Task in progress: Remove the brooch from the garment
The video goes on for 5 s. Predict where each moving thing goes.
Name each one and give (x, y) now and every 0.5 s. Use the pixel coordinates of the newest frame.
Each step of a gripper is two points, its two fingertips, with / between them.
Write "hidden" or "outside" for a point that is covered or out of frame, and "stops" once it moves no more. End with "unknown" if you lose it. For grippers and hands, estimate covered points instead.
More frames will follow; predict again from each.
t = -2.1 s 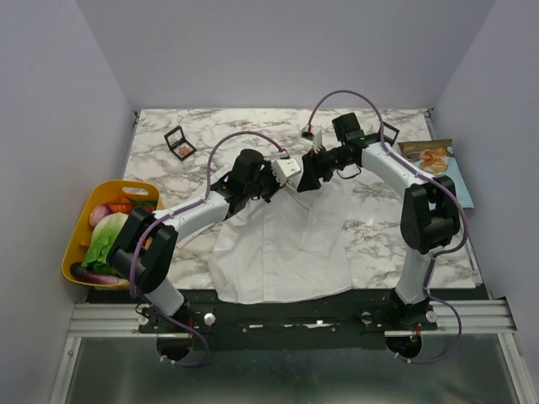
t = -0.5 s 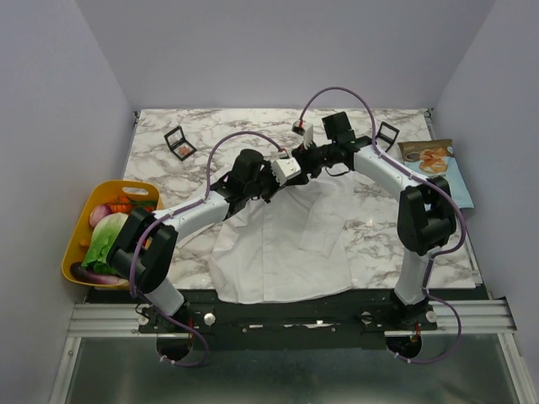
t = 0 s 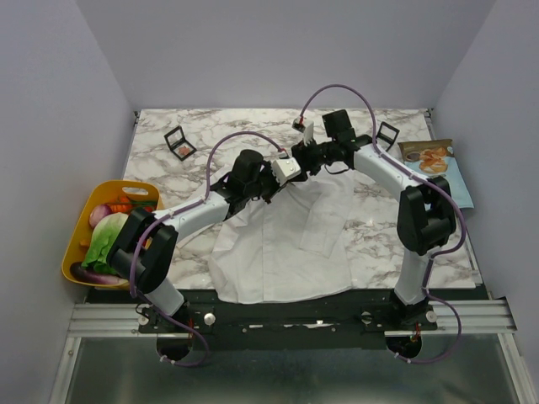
round silver brooch: hidden hidden hidden hidden hidden (296, 171) (298, 179) (300, 187) (301, 191) stops
robot's left gripper: (286, 185)/(286, 186) (286, 188)/(286, 188) (286, 188)/(286, 188) (286, 188)/(286, 188) (284, 189)/(286, 194) (278, 187)/(284, 201) (269, 155)/(279, 175) (280, 169)/(287, 190) (290, 174)/(295, 193) (298, 176)/(299, 187) (297, 183)/(297, 191)
robot's right gripper: (284, 180)/(292, 173) (284, 183)/(292, 176) (285, 186)/(291, 180) (290, 182)/(291, 181) (290, 176)/(291, 175) (293, 167)/(294, 166) (299, 175)/(299, 174) (299, 186)/(299, 185) stops

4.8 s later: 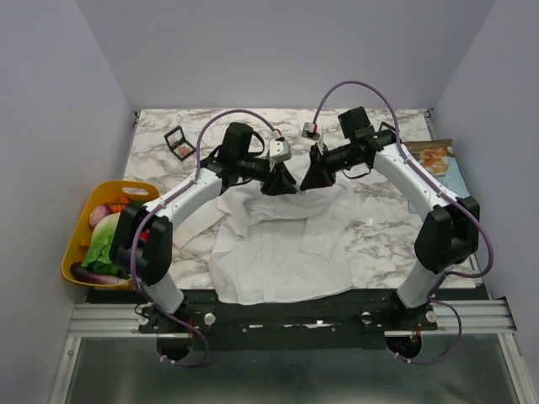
round silver brooch: (302, 192) (302, 192) (302, 192) (302, 193) (303, 193) (306, 178) (305, 177) (299, 173) (297, 172) (296, 175) (299, 177)
robot's left gripper: (297, 182)/(298, 192) (298, 182)/(299, 187) (298, 186)/(298, 190) (299, 188)/(299, 188) (299, 193)/(299, 193) (300, 175)/(300, 175) (299, 175)/(299, 175) (296, 171)/(296, 171) (291, 169)/(291, 169) (292, 175)/(292, 175) (294, 177)/(294, 177)
robot's right gripper: (300, 188)/(301, 187) (300, 188)/(301, 187) (301, 188)/(301, 187) (301, 187)/(301, 186) (310, 181)/(313, 173) (312, 182)/(315, 173) (310, 173)/(315, 167) (301, 191)/(305, 185) (299, 194)/(302, 188) (298, 188)/(302, 182) (303, 179)/(308, 174)

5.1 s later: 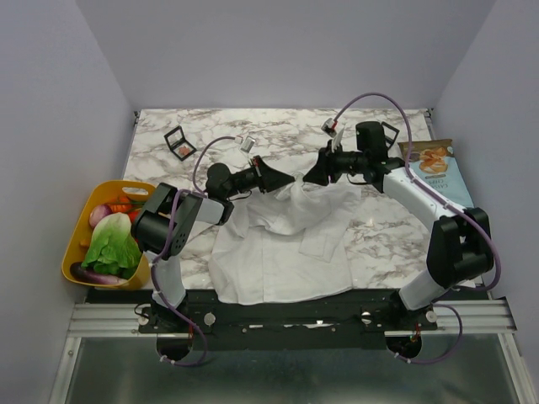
round silver brooch: (299, 178) (299, 177) (300, 178) (300, 178) (300, 176) (302, 171) stops
robot's left gripper: (294, 177)/(294, 177) (295, 176)/(295, 176) (295, 176)/(295, 176) (295, 176)/(295, 177) (295, 176)/(296, 177) (295, 177)/(297, 179) (298, 176)/(301, 182) (300, 177)/(304, 184) (303, 180)/(303, 180) (300, 173)/(300, 173) (297, 180)/(297, 180)
robot's right gripper: (303, 179)/(309, 173) (301, 184)/(304, 179) (301, 185)/(302, 183) (301, 184)/(302, 183) (304, 180)/(304, 179) (308, 174)/(309, 173) (307, 174)/(307, 173) (306, 174)/(307, 174) (306, 175)/(307, 174) (312, 166)/(313, 166) (316, 183)/(317, 183)

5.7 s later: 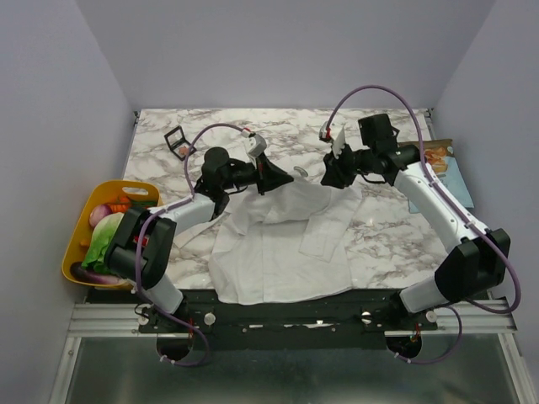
robot's left gripper: (294, 177)/(294, 177) (296, 177)/(296, 177) (296, 178)/(296, 178) (297, 176)/(297, 176) (297, 177)/(297, 177) (297, 177)/(297, 177) (297, 177)/(297, 178) (298, 178)/(298, 179) (297, 178)/(298, 180) (301, 180)/(303, 185) (305, 194)/(307, 201)
robot's right gripper: (321, 183)/(324, 177) (313, 180)/(317, 171) (311, 177)/(316, 166) (306, 176)/(312, 165) (307, 171)/(310, 166) (304, 175)/(306, 169) (304, 174)/(304, 174) (310, 170)/(310, 170) (321, 185)/(321, 185) (336, 198)/(336, 198) (331, 215)/(331, 215)

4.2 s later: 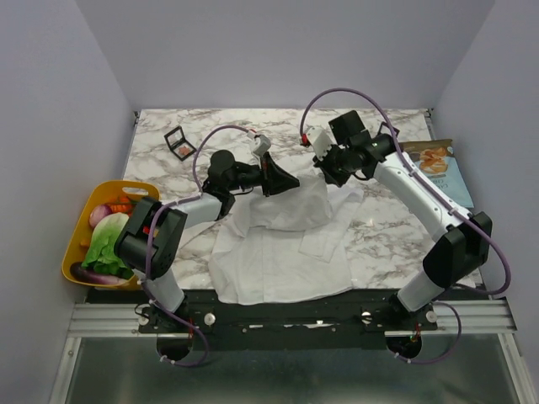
round silver brooch: hidden hidden hidden hidden hidden hidden hidden hidden hidden (320, 215) (313, 205)
robot's left gripper: (299, 180)/(300, 182) (304, 187)/(307, 192) (307, 200)/(309, 208) (317, 207)/(318, 216) (316, 211)/(317, 221) (317, 215)/(317, 224) (317, 220)/(316, 228) (318, 219)/(318, 223) (319, 221)/(318, 224) (317, 213)/(317, 214) (310, 203)/(310, 204)
robot's right gripper: (328, 180)/(328, 180) (337, 206)/(337, 206) (323, 211)/(323, 211) (322, 218)/(322, 218) (320, 221)/(320, 221) (321, 225)/(321, 225) (320, 226)/(320, 226) (319, 226)/(319, 226) (320, 227)/(320, 227) (322, 221)/(325, 210) (316, 206)/(320, 191)

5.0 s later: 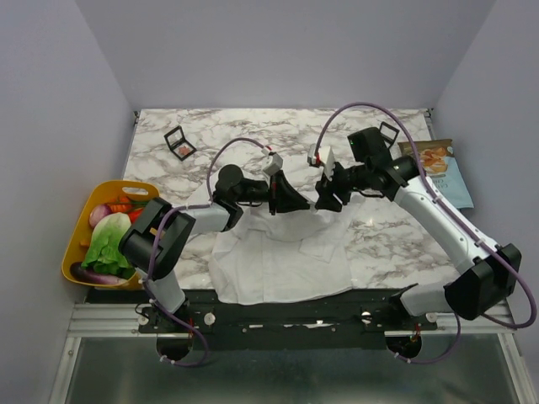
round silver brooch: (313, 205) (310, 195) (306, 188) (303, 184) (302, 184) (303, 184) (314, 172) (333, 184) hidden hidden hidden
robot's left gripper: (310, 203)/(310, 204) (306, 194)/(306, 195) (302, 187)/(302, 187) (300, 183)/(300, 184) (300, 183)/(300, 184) (300, 181)/(300, 185) (298, 178)/(300, 185) (305, 186)/(309, 196) (309, 187)/(314, 199) (319, 187)/(324, 201) (319, 186)/(326, 201)
robot's right gripper: (316, 206)/(320, 191) (311, 189)/(317, 174) (308, 184)/(313, 172) (306, 186)/(309, 177) (304, 188)/(305, 185) (305, 186)/(305, 186) (320, 172)/(320, 172) (341, 192)/(341, 192) (339, 208)/(339, 208) (324, 203)/(324, 203) (326, 192)/(326, 192)

